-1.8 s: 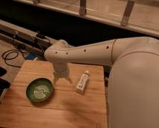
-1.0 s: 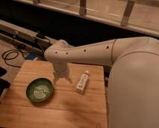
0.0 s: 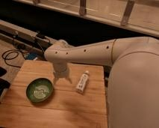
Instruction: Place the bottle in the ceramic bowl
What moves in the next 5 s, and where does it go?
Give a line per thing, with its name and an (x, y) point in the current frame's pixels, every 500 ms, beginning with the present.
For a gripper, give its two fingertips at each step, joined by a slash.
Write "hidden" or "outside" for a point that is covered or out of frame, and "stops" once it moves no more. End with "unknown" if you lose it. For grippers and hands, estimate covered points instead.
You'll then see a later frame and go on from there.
robot's right gripper: (56, 84)/(71, 82) (57, 82)/(72, 80) (65, 78)/(80, 77) (72, 81)/(87, 81) (74, 83)/(88, 84) (73, 79)/(86, 81) (72, 79)/(85, 81) (75, 76)/(88, 78) (79, 79)/(91, 80) (78, 83)/(90, 85) (79, 87)/(83, 87)

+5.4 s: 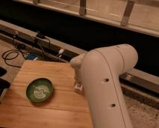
small white bottle: (80, 81) (79, 80) (68, 74) (57, 74) (50, 77) (40, 80) (36, 82) (37, 82) (37, 82) (37, 81) (38, 88)
robot's right gripper: (81, 87)/(82, 87) (79, 85)/(80, 85) (70, 76)/(71, 76) (54, 79)/(55, 79) (54, 80)/(55, 79) (48, 81)/(50, 81) (35, 86)/(36, 85) (38, 85)/(40, 84) (34, 89)/(44, 81) (31, 90)/(47, 79) (31, 90)/(46, 79)

